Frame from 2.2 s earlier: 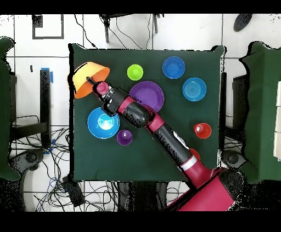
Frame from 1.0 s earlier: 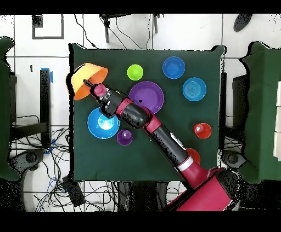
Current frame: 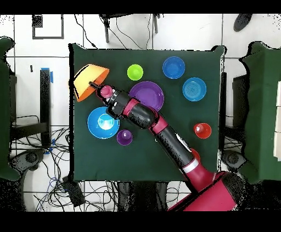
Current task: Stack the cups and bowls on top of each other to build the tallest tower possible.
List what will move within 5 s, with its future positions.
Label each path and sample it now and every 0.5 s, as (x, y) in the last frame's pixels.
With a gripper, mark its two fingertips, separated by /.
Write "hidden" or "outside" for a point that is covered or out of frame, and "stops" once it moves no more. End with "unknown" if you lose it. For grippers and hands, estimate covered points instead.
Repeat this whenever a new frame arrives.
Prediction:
large orange bowl: (90, 81) (90, 82) (90, 83) (90, 84) (93, 86) (95, 87) (96, 89) (97, 90) (97, 92) (97, 93) (98, 94)
gripper: (92, 82)/(92, 82) (92, 83)/(92, 83) (92, 85)/(92, 85) (92, 88)/(92, 88) (99, 90)/(99, 90) (102, 93)/(102, 93) (102, 96)/(102, 96) (105, 97)/(105, 97) (105, 102)/(105, 102) (105, 104)/(105, 104) (108, 106)/(108, 106)

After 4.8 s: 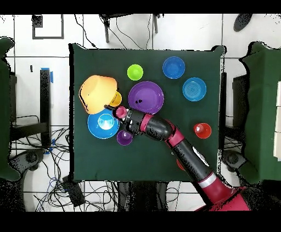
large orange bowl: (97, 94) (100, 95) (101, 96) (103, 96) (104, 96) (107, 97) stops
gripper: (107, 106)/(107, 106) (110, 107)/(110, 107) (111, 107)/(111, 107) (110, 106)/(114, 108) (112, 105)/(116, 107) (116, 106)/(120, 108) (121, 108)/(126, 109) (126, 108)/(131, 109) (126, 107)/(132, 108) (115, 99)/(122, 99) (91, 94)/(99, 95)

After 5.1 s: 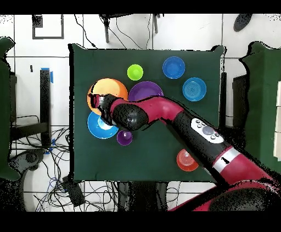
gripper: (89, 95)/(98, 95) (72, 100)/(81, 101) (68, 112)/(77, 113) (72, 125)/(81, 126) (84, 129)/(92, 131) (93, 132)/(101, 134) (98, 133)/(105, 135) (102, 127)/(110, 130) (106, 119)/(113, 122) (104, 113)/(112, 117) (102, 108)/(110, 112)

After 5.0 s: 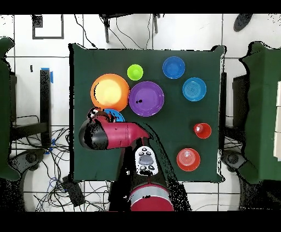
gripper: (102, 108)/(110, 112) (102, 108)/(110, 113) (110, 107)/(118, 111) (119, 106)/(127, 111) (123, 107)/(131, 112) (123, 107)/(131, 111) (124, 106)/(131, 110) (128, 105)/(135, 109) (131, 106)/(138, 111) (118, 107)/(126, 111) (111, 110)/(119, 113)

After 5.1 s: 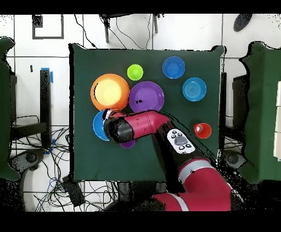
large light blue bowl: (109, 125) (109, 125) (109, 125) (109, 125) (109, 125) (109, 125) (108, 125) (105, 126) (101, 126) (101, 124) (101, 121)
gripper: (111, 110)/(119, 112) (110, 106)/(118, 108) (107, 106)/(116, 108) (113, 107)/(121, 109) (118, 109)/(126, 110) (119, 111)/(127, 112) (117, 118)/(125, 118) (112, 126)/(120, 125) (115, 125)/(115, 125) (115, 123)/(115, 123) (116, 117)/(116, 117)

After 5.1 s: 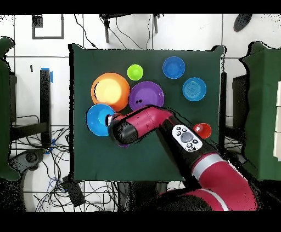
large light blue bowl: (101, 120) (99, 112) (96, 105) (96, 99) (97, 95) (99, 92) (102, 89) (104, 86) (106, 84) stops
gripper: (116, 116)/(116, 116) (115, 110)/(115, 110) (112, 106)/(112, 106) (112, 100)/(112, 100) (114, 95)/(114, 95) (115, 94)/(115, 94) (117, 94)/(117, 94) (120, 90)/(120, 90) (121, 88)/(121, 88) (120, 88)/(123, 89) (118, 86)/(126, 89)

